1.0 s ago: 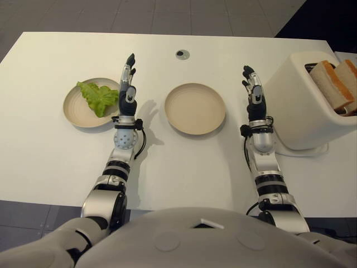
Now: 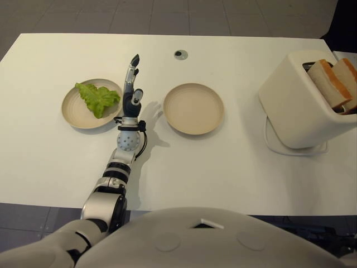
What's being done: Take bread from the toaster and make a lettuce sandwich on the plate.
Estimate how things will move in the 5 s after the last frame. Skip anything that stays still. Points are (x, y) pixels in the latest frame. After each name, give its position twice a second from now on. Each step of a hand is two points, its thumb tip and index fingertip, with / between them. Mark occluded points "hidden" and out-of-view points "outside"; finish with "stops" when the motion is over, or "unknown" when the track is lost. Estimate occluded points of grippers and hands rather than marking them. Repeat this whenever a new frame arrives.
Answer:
white bread slice: (329, 85) (327, 76) hidden (277, 41) (203, 108) (195, 126) (185, 126) (185, 126) (186, 125) (186, 122) (181, 116)
white bread slice: (347, 82) (344, 75) (335, 79) stops
green lettuce leaf: (98, 99) (96, 100) (96, 100) (98, 98) (100, 97) (96, 97) (101, 93) (109, 85) (193, 113) (188, 119) (186, 114)
round beige plate: (194, 109) (192, 109) (192, 108) (194, 109) (197, 114) (194, 126) (184, 126) (184, 126) (184, 125) (185, 123) (180, 115)
left robot hand: (139, 90)/(138, 55) (139, 93)/(137, 56) (139, 96)/(138, 60) (140, 96)/(139, 60) (148, 92)/(148, 60) (140, 92)/(123, 57) (105, 108)/(93, 92) (102, 82)/(97, 74) (186, 109)/(185, 101) (182, 122)/(176, 93) (179, 119)/(172, 93)
right robot hand: outside (350, 90)/(356, 83) outside (324, 37)/(330, 29) (223, 98)/(225, 90) (212, 112)/(209, 100) (209, 125)/(195, 89) (217, 120)/(204, 80) (245, 107)/(234, 60) (355, 103)/(344, 76) outside

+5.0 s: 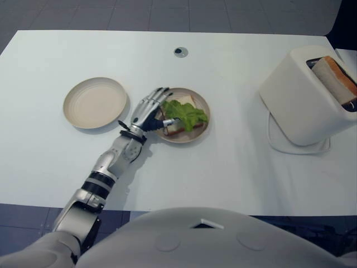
white bread slice: (181, 116) (177, 113) (175, 113) (175, 113) (176, 112) (176, 111) (173, 110) (172, 109) (178, 99) (179, 87) (180, 87)
white bread slice: (335, 81) (334, 80) (324, 46) (226, 64) (185, 97) (182, 97) (180, 99) (179, 100) (183, 91) (184, 79) (185, 79)
green lettuce leaf: (186, 114) (183, 114) (182, 114) (182, 114) (183, 113) (183, 111) (181, 112) (180, 112) (183, 102) (184, 90) (185, 90)
round beige plate: (180, 115) (176, 112) (175, 112) (175, 112) (176, 111) (176, 110) (173, 109) (171, 109) (176, 98) (178, 86) (178, 87)
left robot hand: (179, 119)/(172, 93) (164, 113)/(155, 79) (155, 108)/(143, 74) (152, 106)/(139, 75) (162, 118)/(154, 83) (180, 141)/(184, 103) (175, 136)/(183, 106) (169, 148)/(175, 135) (177, 142)/(180, 134) (179, 135)/(186, 107) (132, 93)/(133, 53)
right robot hand: outside (327, 97)/(344, 74) (346, 62)/(352, 44) (244, 65)/(256, 55) (197, 95)/(205, 89) (204, 92)/(213, 80) (231, 90)/(241, 61) (216, 130)/(217, 112) (190, 132)/(188, 124) (214, 105)/(214, 83) (247, 90)/(243, 62)

